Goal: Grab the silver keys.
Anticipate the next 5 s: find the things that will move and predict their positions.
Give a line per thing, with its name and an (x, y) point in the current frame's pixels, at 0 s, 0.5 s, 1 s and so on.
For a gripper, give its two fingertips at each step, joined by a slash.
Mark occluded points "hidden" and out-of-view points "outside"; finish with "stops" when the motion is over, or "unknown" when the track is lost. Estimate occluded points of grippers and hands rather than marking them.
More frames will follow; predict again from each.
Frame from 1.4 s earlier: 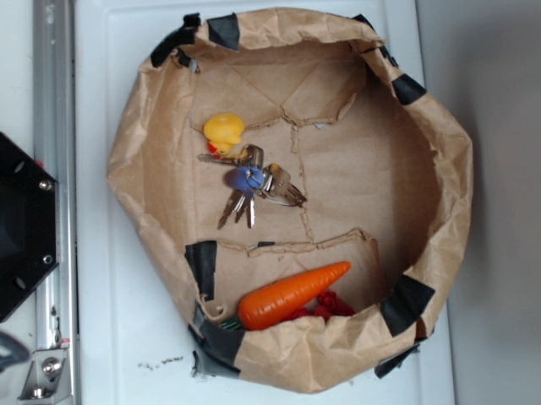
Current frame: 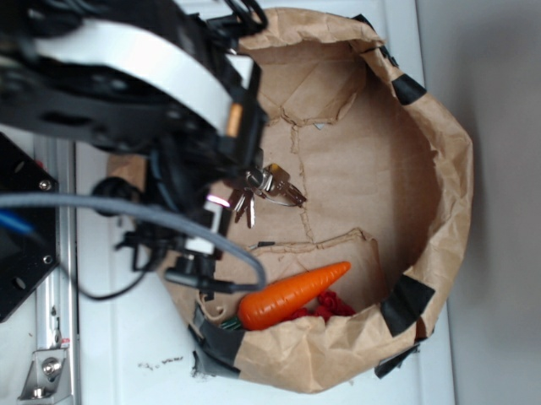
robot's right gripper: (244, 140)/(218, 240) (255, 141)/(229, 238) (255, 140)/(230, 237) (264, 143)/(242, 230) (279, 143)/(258, 222) (275, 148)/(255, 224) (264, 168)/(240, 240) (285, 182)/(260, 247) (279, 198)/(267, 230) (274, 204)/(266, 224) (295, 185)/(291, 210)

